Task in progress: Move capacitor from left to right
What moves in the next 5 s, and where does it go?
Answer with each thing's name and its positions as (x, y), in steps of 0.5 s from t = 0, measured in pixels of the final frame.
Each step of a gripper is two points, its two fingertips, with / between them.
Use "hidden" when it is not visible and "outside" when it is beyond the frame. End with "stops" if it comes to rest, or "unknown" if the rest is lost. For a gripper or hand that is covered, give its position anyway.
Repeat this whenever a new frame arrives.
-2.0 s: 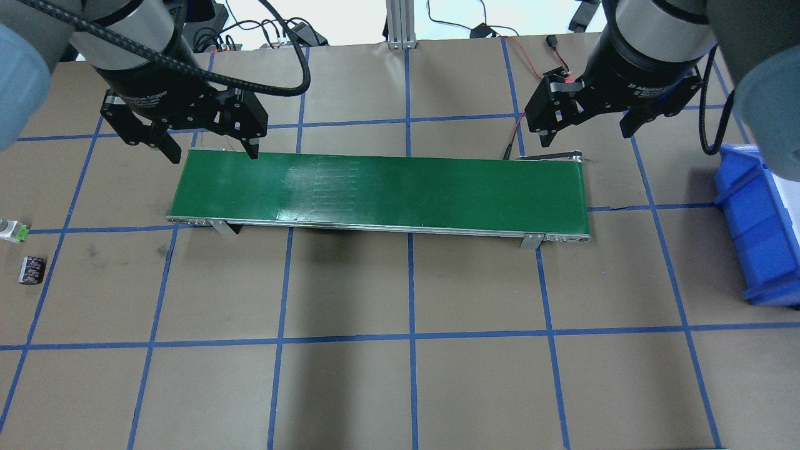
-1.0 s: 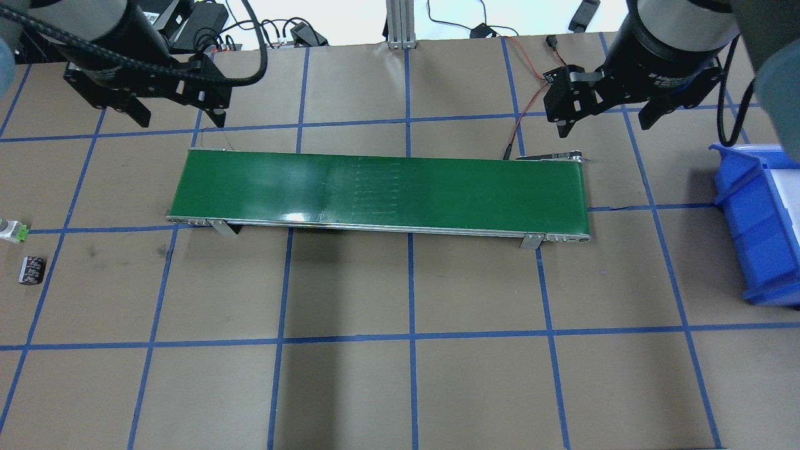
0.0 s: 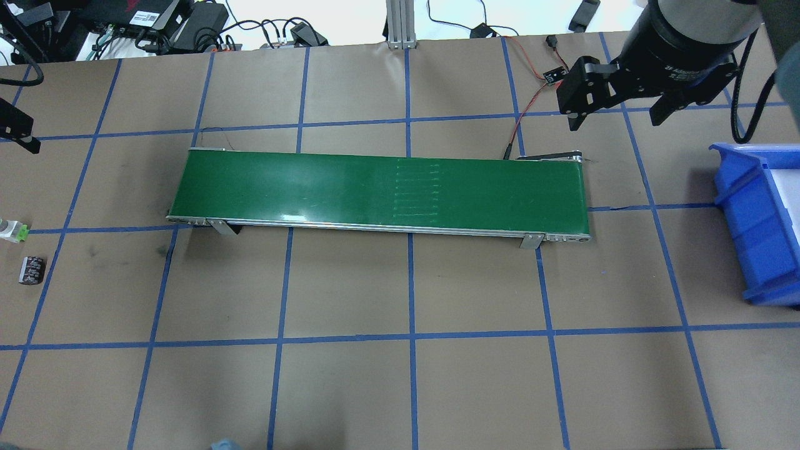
black cylindrical capacitor: (32, 270) (32, 270) (32, 270) (32, 270) (32, 270) (32, 270) (32, 270) (29, 273) (59, 243) (108, 194) (166, 163)
robot's left gripper: outside/(37, 149) outside/(32, 190) outside/(34, 220) (2, 240)/(45, 238) (5, 259)/(46, 254) (16, 271)/(56, 264) (25, 272)/(54, 267) (30, 274)/(46, 272) (21, 266)/(37, 264) (91, 190)/(107, 189) (166, 162)/(182, 162)

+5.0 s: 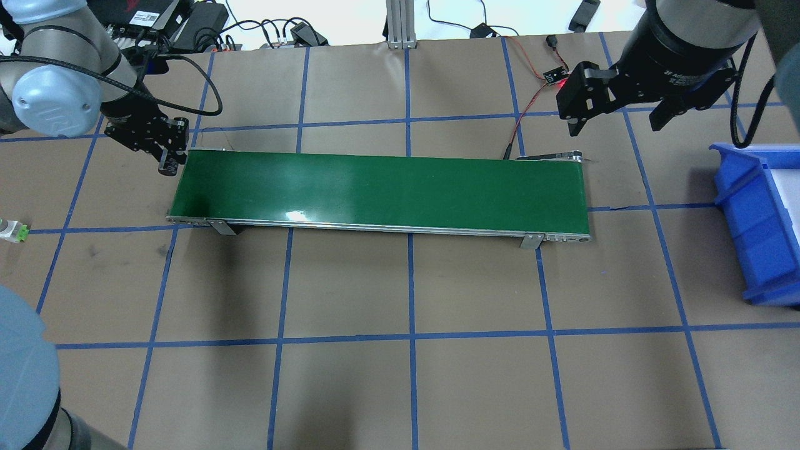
black cylindrical capacitor: (169, 162) (203, 150) (214, 157) (223, 167) (233, 173) (253, 174) (276, 175) (299, 176) (320, 176) (341, 177) (362, 179)
robot's left gripper: (168, 161)/(184, 161) (200, 149)/(216, 150) (212, 155)/(228, 156) (224, 174)/(239, 174) (229, 170)/(247, 170) (242, 160)/(279, 155) (231, 166)/(276, 161) (220, 154)/(272, 149) (212, 139)/(267, 134) (207, 132)/(264, 128) (207, 131)/(263, 129)
robot's right gripper: (575, 129)/(650, 124) (575, 130)/(650, 126) (575, 131)/(650, 126) (574, 132)/(650, 127) (574, 131)/(650, 127) (574, 132)/(650, 127) (574, 132)/(650, 127) (560, 138)/(631, 134) (529, 152)/(586, 150) (498, 168)/(546, 168) (494, 171)/(540, 171)

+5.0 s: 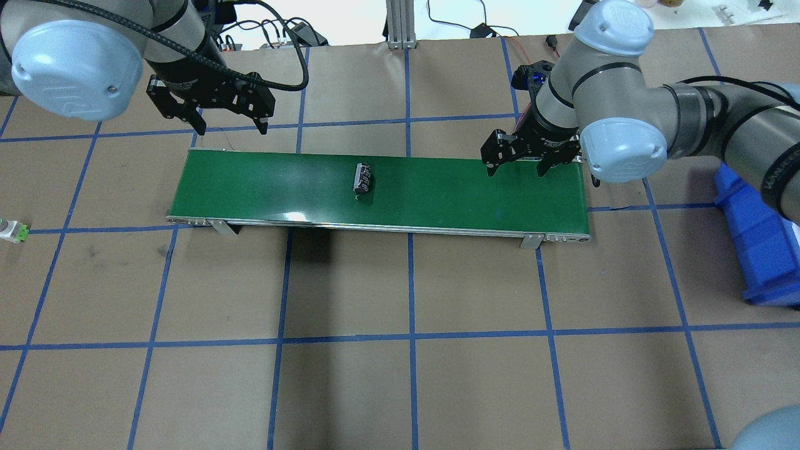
black cylindrical capacitor: (362, 179) (384, 179) (406, 180) (429, 180) (451, 181) (474, 182) (496, 182) (539, 161) (658, 150) (794, 161) hidden
robot's left gripper: (207, 131)/(263, 129) (204, 128)/(260, 129) (201, 130)/(259, 128) (196, 136)/(255, 133) (192, 140)/(252, 135) stops
robot's right gripper: (494, 171)/(540, 171) (493, 170)/(540, 171) (494, 171)/(540, 172) (490, 173)/(536, 177) (473, 175)/(519, 182) (461, 179)/(505, 187) (481, 186)/(510, 189) (521, 165)/(538, 164) (648, 151)/(667, 146) outside outside

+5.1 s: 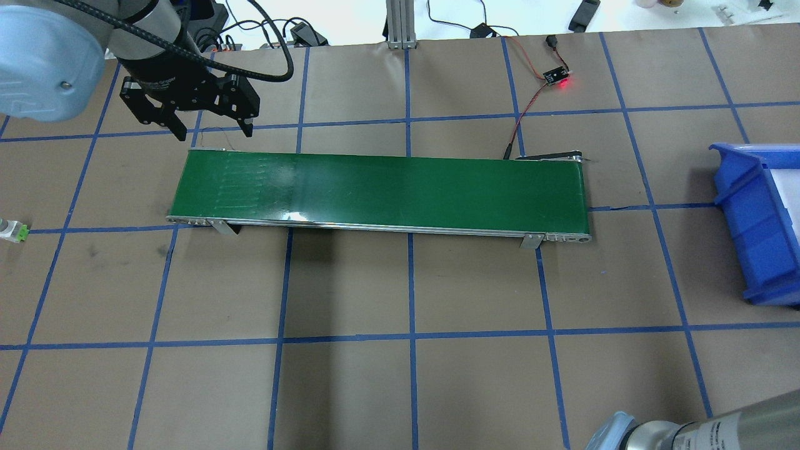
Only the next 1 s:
robot's right gripper: outside (787, 158)/outside (669, 127)/(731, 102)

